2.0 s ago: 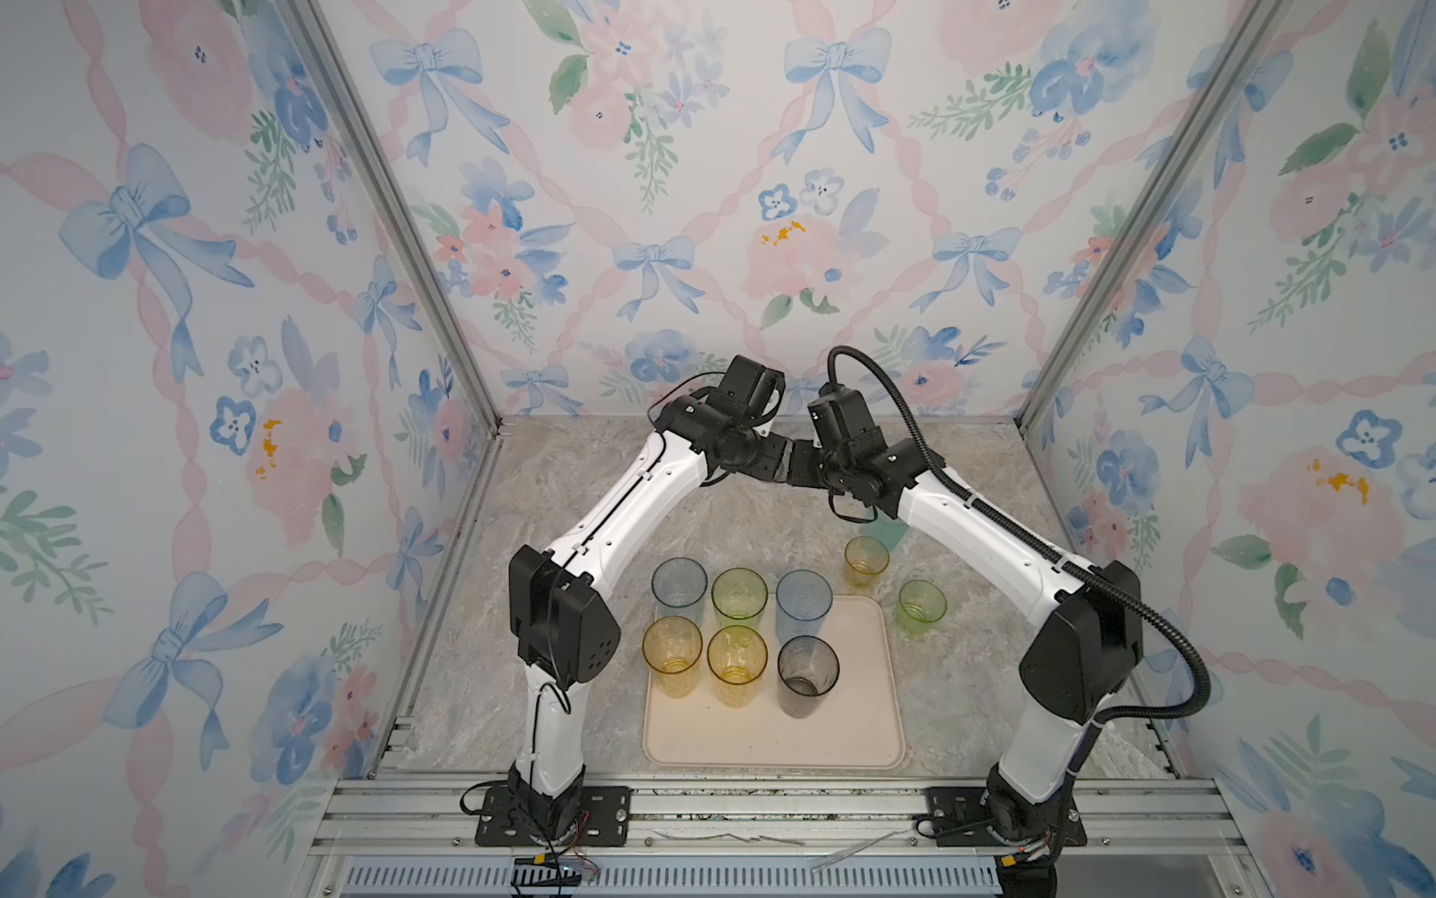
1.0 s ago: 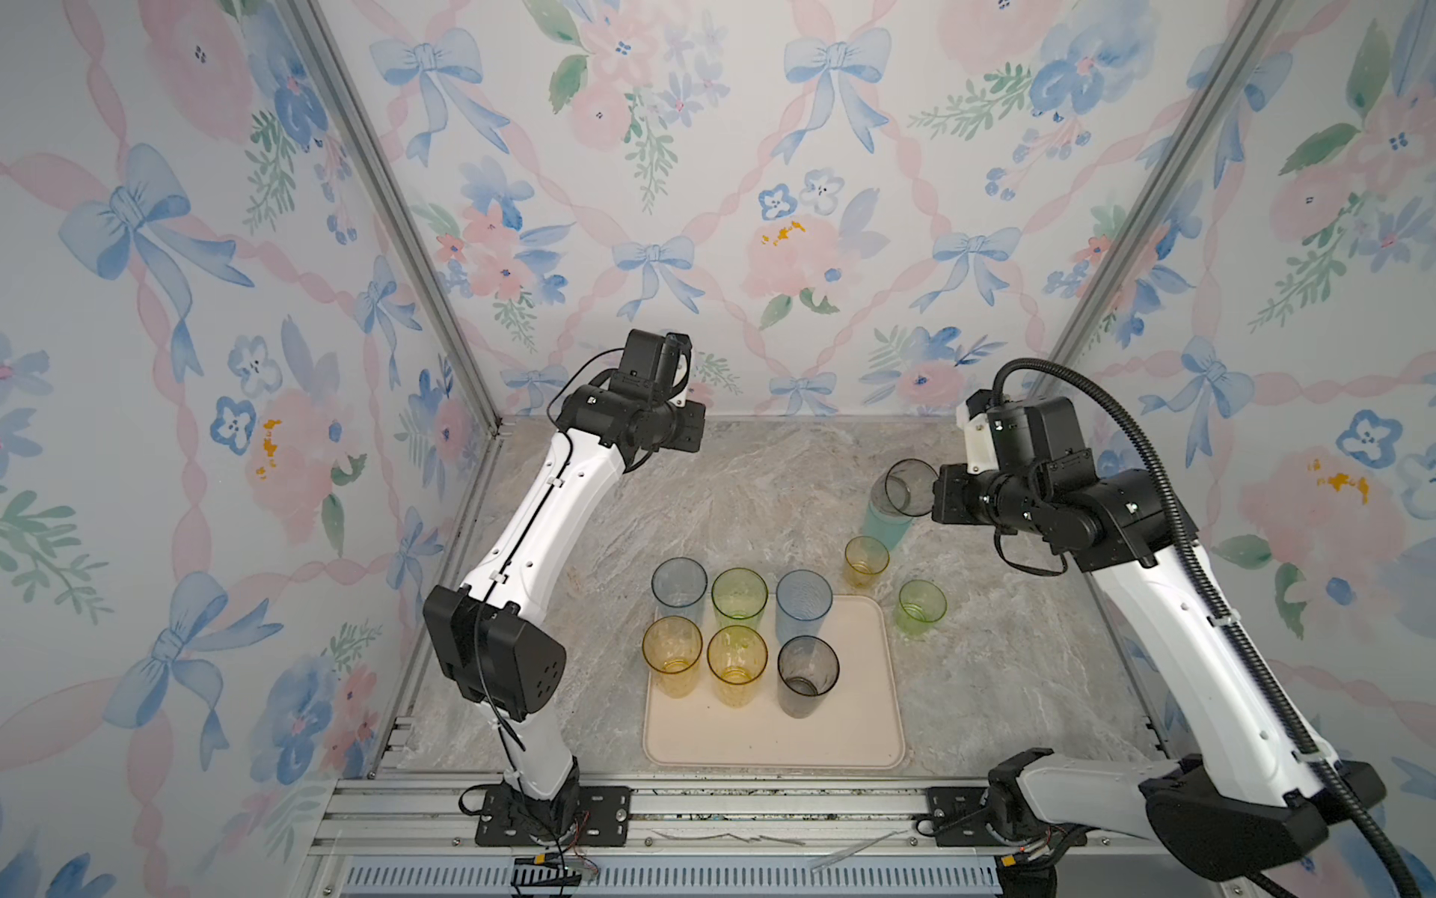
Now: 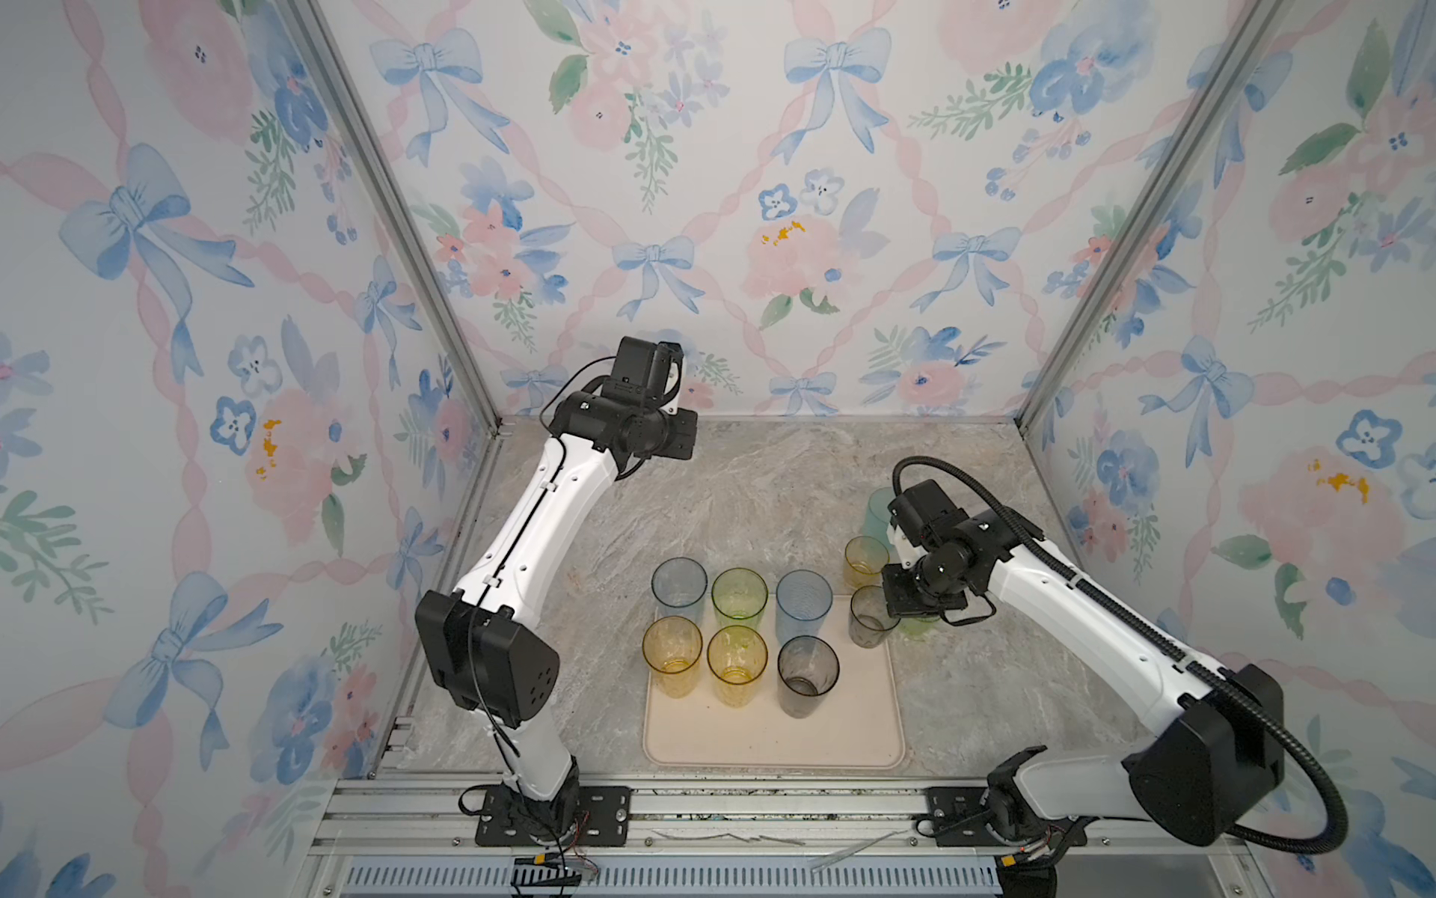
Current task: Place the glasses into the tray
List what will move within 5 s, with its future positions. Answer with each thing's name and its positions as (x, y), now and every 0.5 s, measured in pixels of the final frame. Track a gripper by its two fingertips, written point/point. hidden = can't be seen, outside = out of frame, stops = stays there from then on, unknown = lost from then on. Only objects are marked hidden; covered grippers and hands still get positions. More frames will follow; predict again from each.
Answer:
robot's left gripper: (671, 432)/(689, 435) (668, 429)/(686, 432) (667, 429)/(685, 431) (666, 429)/(684, 431) (666, 429)/(684, 431) (666, 429)/(684, 431) (666, 429)/(684, 431) (666, 429)/(684, 431) (668, 444)/(684, 447) (689, 460)/(704, 463) (693, 460)/(707, 463)
robot's right gripper: (896, 608)/(897, 608) (881, 603)/(881, 603) (877, 602)/(878, 602) (875, 605)/(875, 604) (870, 601)/(871, 601) (868, 600)/(870, 600) (865, 600)/(873, 600) (868, 583)/(883, 582) (945, 574)/(962, 578) (949, 616)/(962, 619) (941, 610)/(951, 613)

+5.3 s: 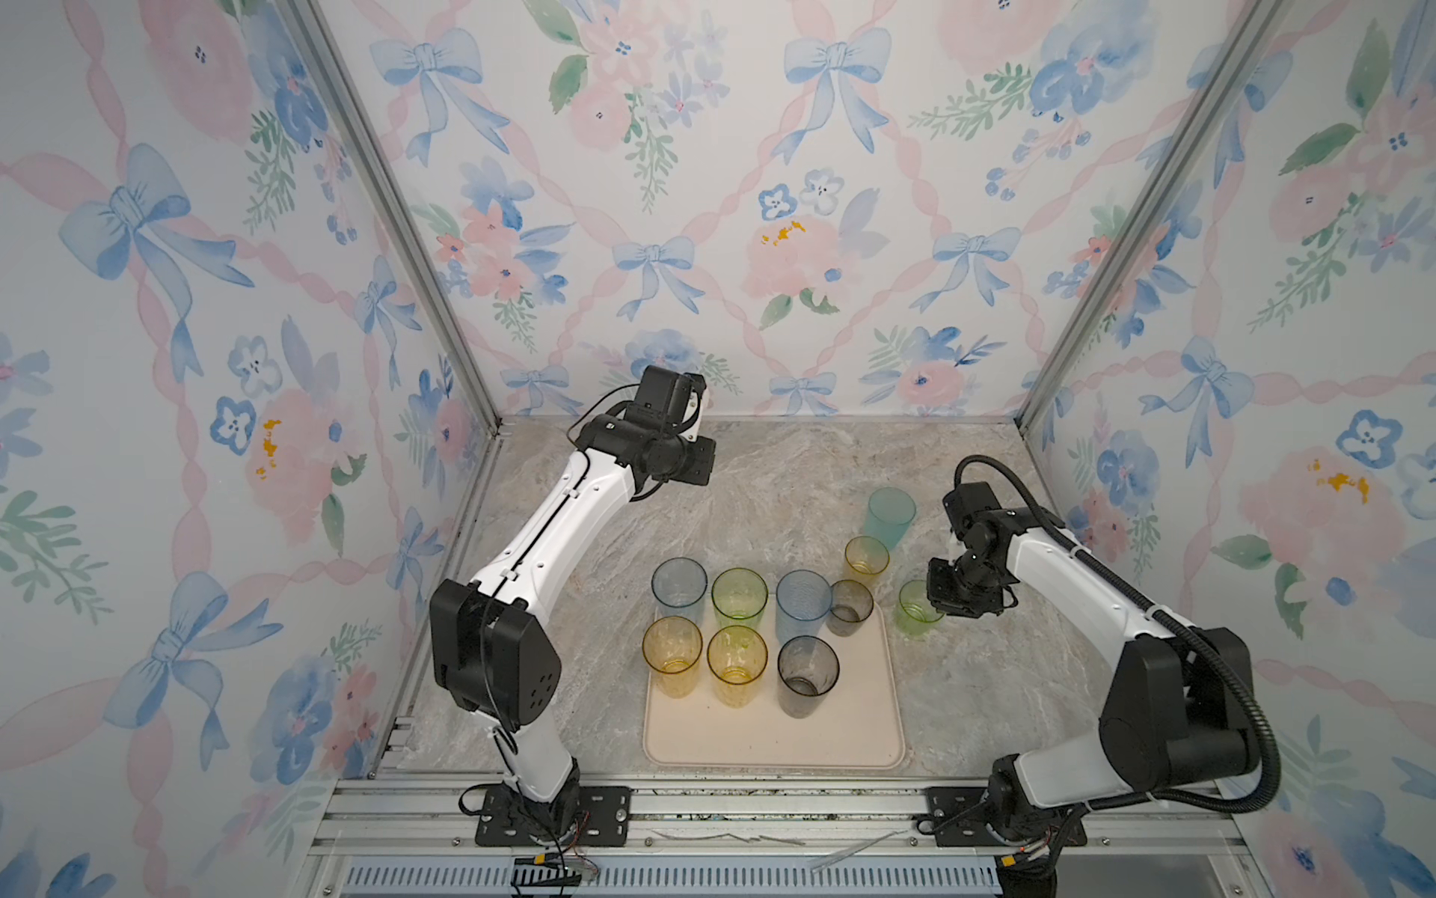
small green glass: (918, 606) (918, 604) (927, 590) (921, 607) (891, 648) (866, 658) stops
robot's right gripper: (938, 609)/(947, 612) (942, 607)/(943, 607) (951, 593)/(951, 593) (954, 604)/(955, 604) (915, 653)/(916, 653) (888, 657)/(888, 657) (877, 656)/(878, 656) (872, 654)/(877, 654) (873, 626)/(889, 627) (908, 572)/(919, 573) (886, 563)/(895, 565)

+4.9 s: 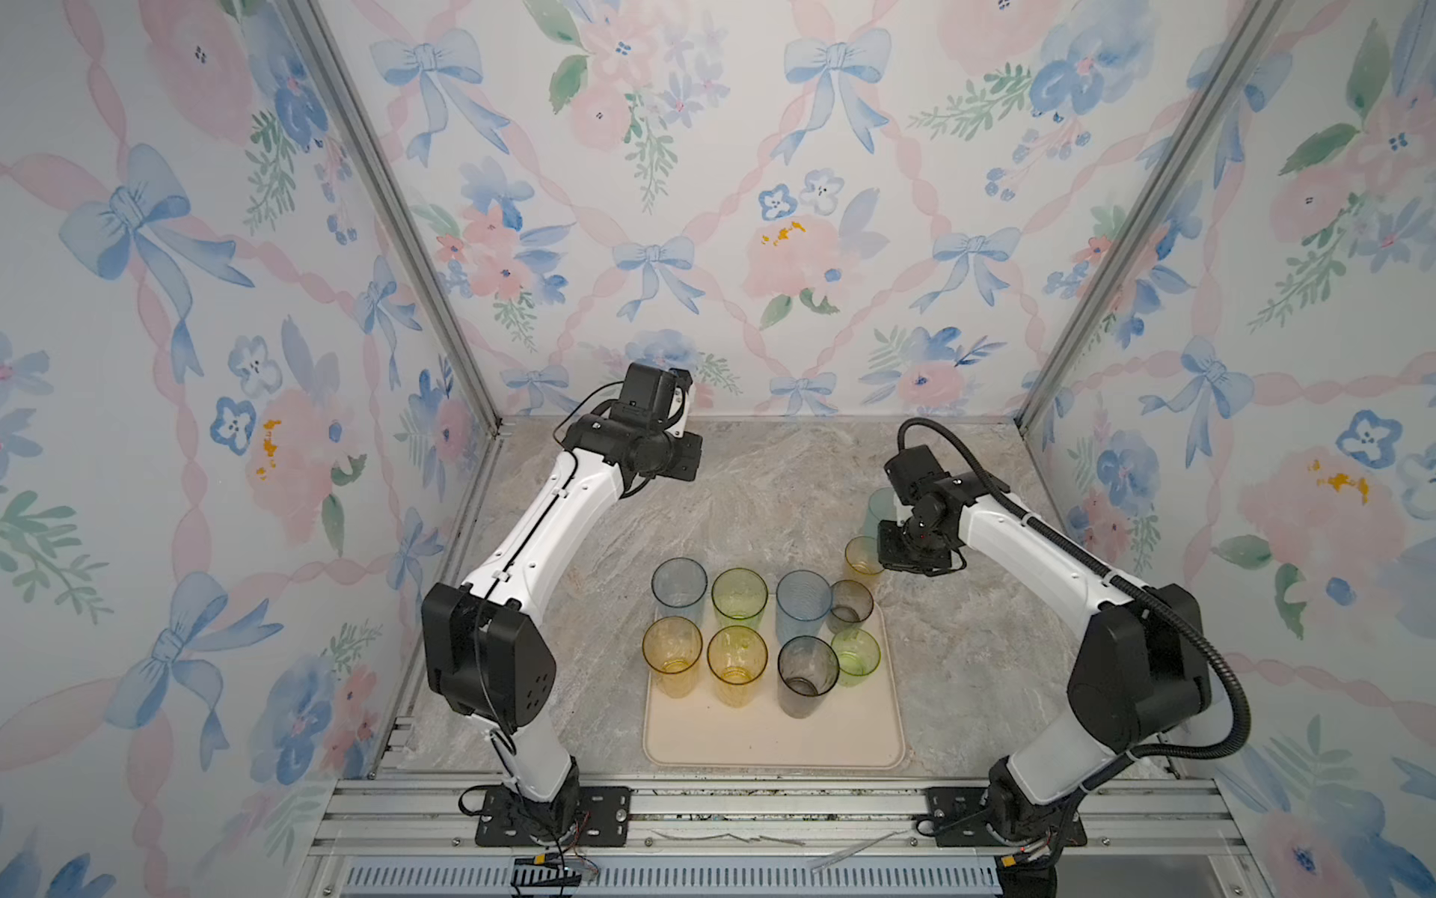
small amber glass: (864, 561) (864, 561) (862, 559) (863, 556) (871, 541) (889, 572) (906, 665) (892, 716) (869, 716) stops
robot's right gripper: (890, 564)/(899, 565) (882, 559)/(891, 561) (880, 558)/(884, 558) (881, 558)/(883, 559) (888, 539)/(890, 539) (921, 532)/(923, 532) (931, 660)/(932, 659) (916, 713)/(918, 712) (888, 715)/(890, 715) (881, 714)/(882, 714) (872, 712)/(887, 709)

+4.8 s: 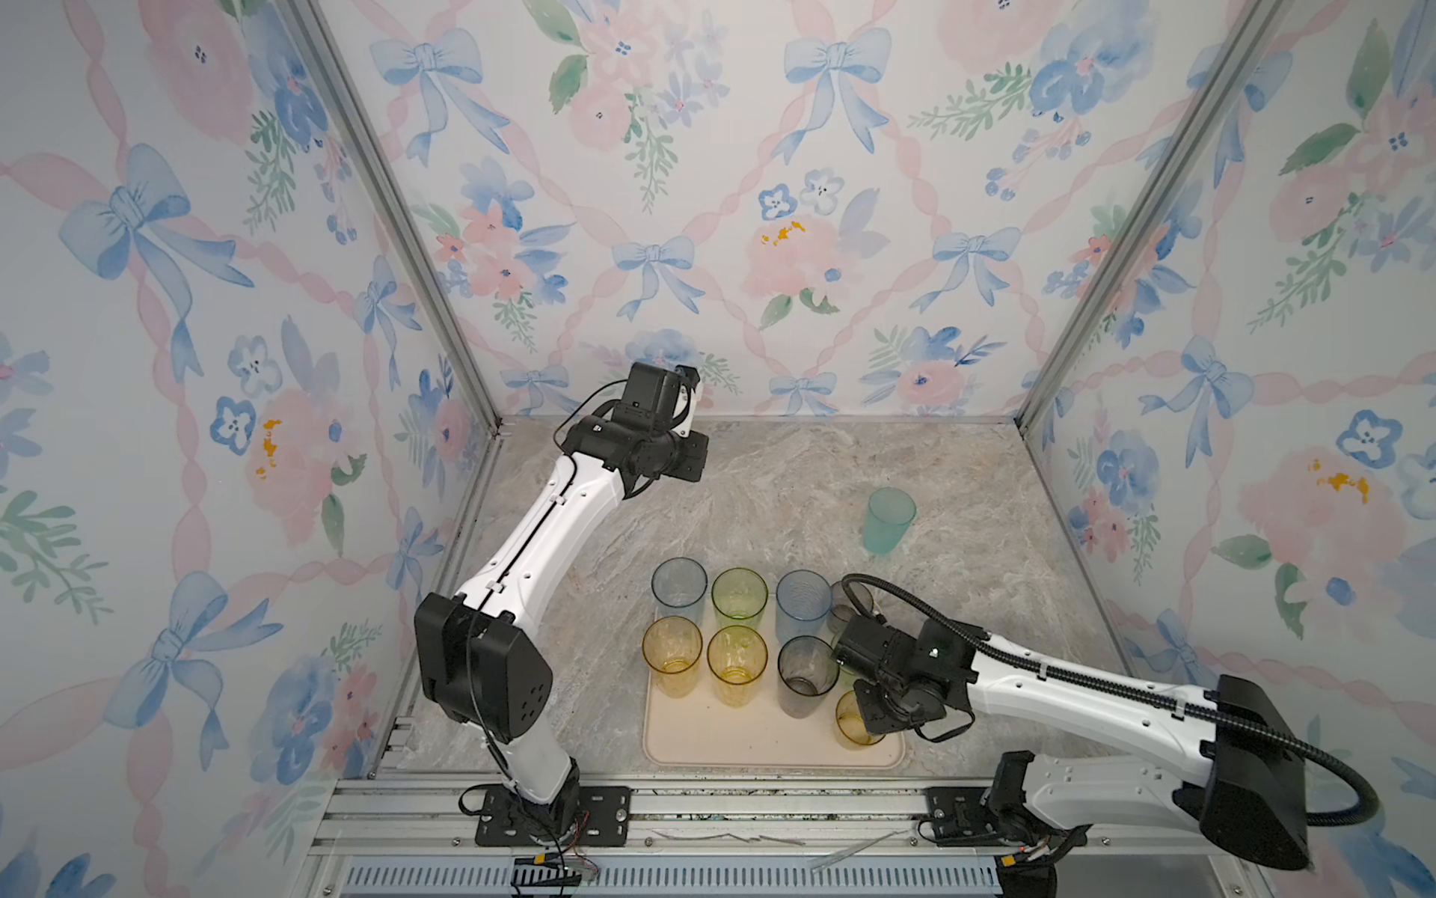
robot's left gripper: (687, 452)/(702, 455) (691, 444)/(706, 448) (697, 447)/(712, 450) (754, 505)/(765, 513) (787, 569)/(798, 582) (787, 570)/(799, 583) (785, 570)/(796, 583) (785, 574)/(796, 586) (789, 577)/(795, 584) (788, 573)/(791, 577) (788, 563)/(789, 565)
robot's right gripper: (878, 715)/(885, 714) (869, 701)/(888, 698) (897, 633)/(910, 633) (903, 580)/(914, 581) (918, 575)/(929, 577) (940, 579)/(952, 581) (946, 582)/(958, 585) (953, 584)/(965, 587) (958, 589)/(970, 592) stops

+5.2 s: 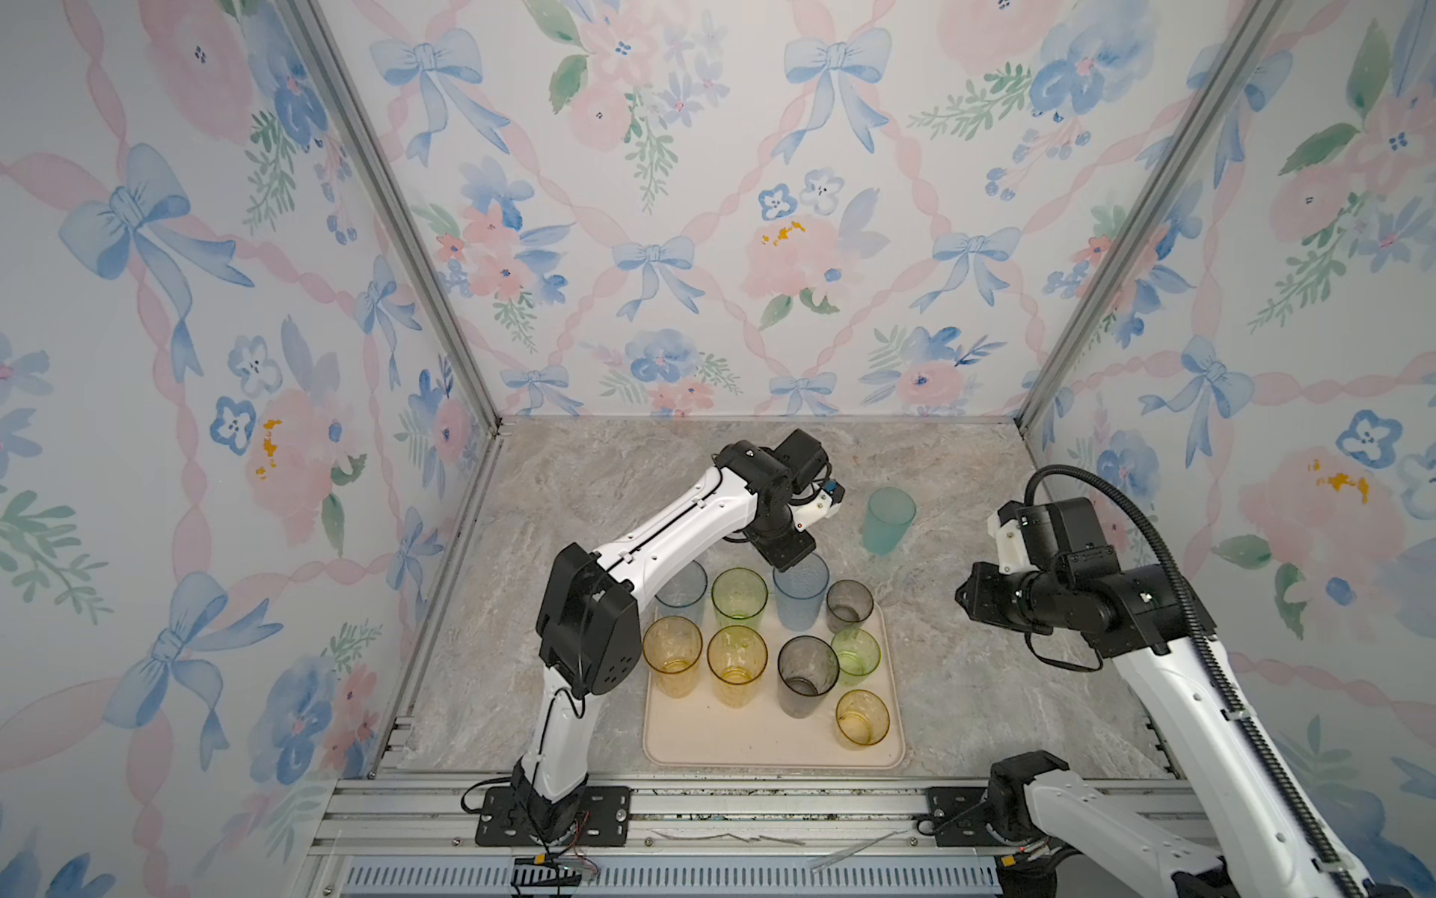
robot's left gripper: (788, 560)/(789, 561) (783, 557)/(788, 563) (781, 555)/(789, 563) (780, 554)/(790, 564) (783, 552)/(795, 564) (787, 545)/(799, 556) (762, 466)/(775, 474) (723, 428)/(740, 434) (708, 435)/(725, 440) (698, 432)/(716, 437) (692, 434)/(710, 438)
robot's right gripper: (957, 595)/(970, 598) (957, 595)/(969, 598) (955, 596)/(968, 599) (945, 596)/(961, 601) (937, 595)/(957, 601) (928, 598)/(948, 602) (872, 629)/(883, 627) (835, 657)/(849, 653) (826, 655)/(839, 651) stops

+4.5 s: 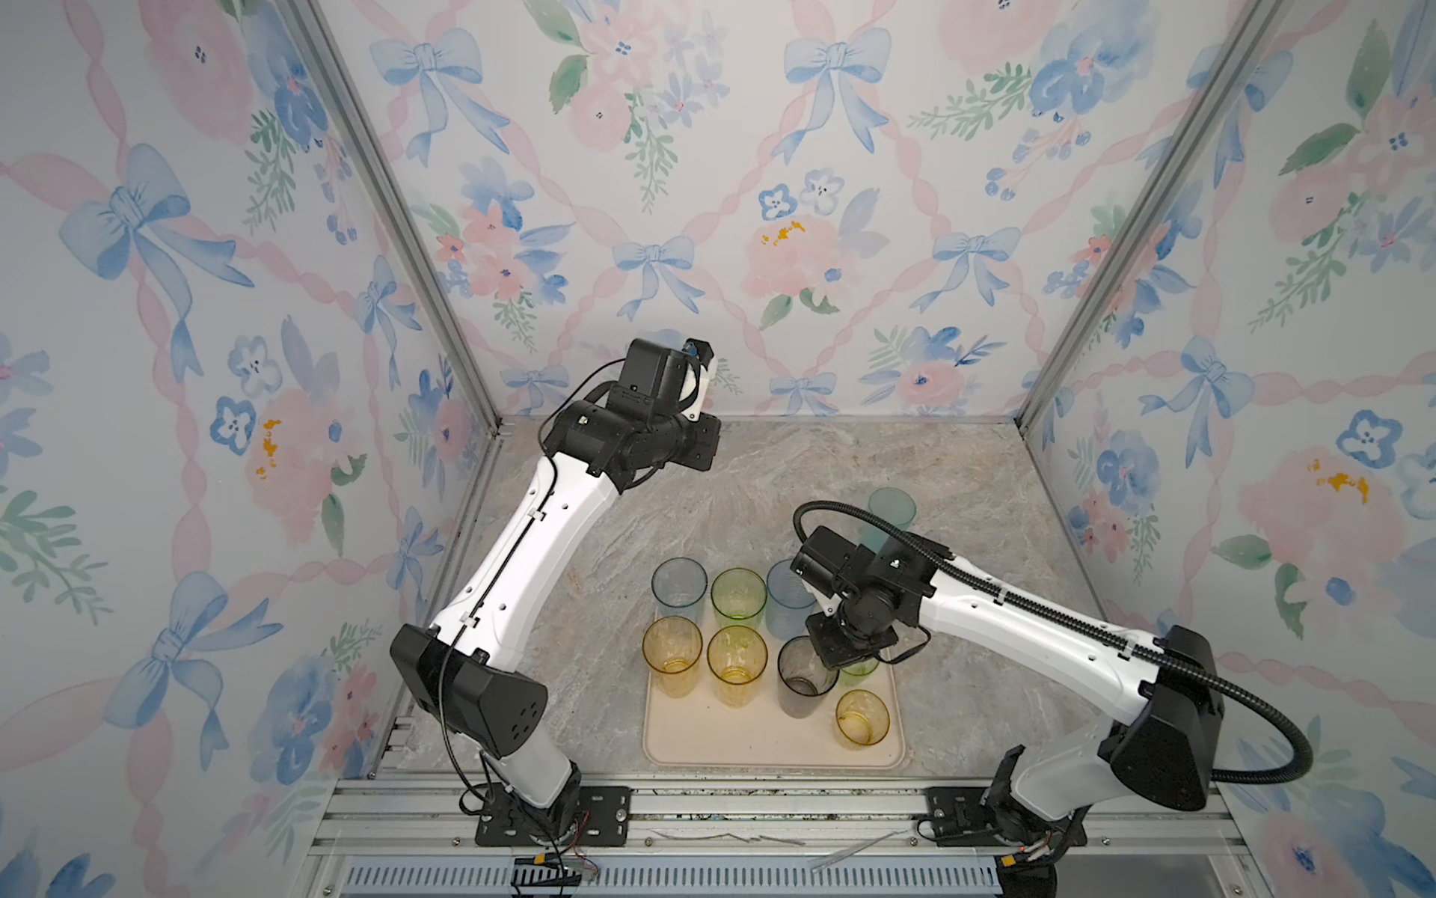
robot's left gripper: (698, 432)/(716, 437) (692, 433)/(710, 438) (690, 434)/(707, 439) (687, 435)/(705, 439) (687, 436)/(705, 440) (687, 436)/(705, 440) (687, 435)/(705, 440) (691, 444)/(708, 448) (710, 462)/(726, 467) stops
robot's right gripper: (827, 659)/(834, 656) (829, 650)/(830, 650) (831, 642)/(832, 642) (831, 643)/(832, 643) (832, 649)/(833, 648) (829, 650)/(836, 647) (824, 648)/(845, 641) (881, 555)/(906, 556) (921, 481)/(939, 483) (920, 495)/(935, 496) (908, 499)/(922, 501)

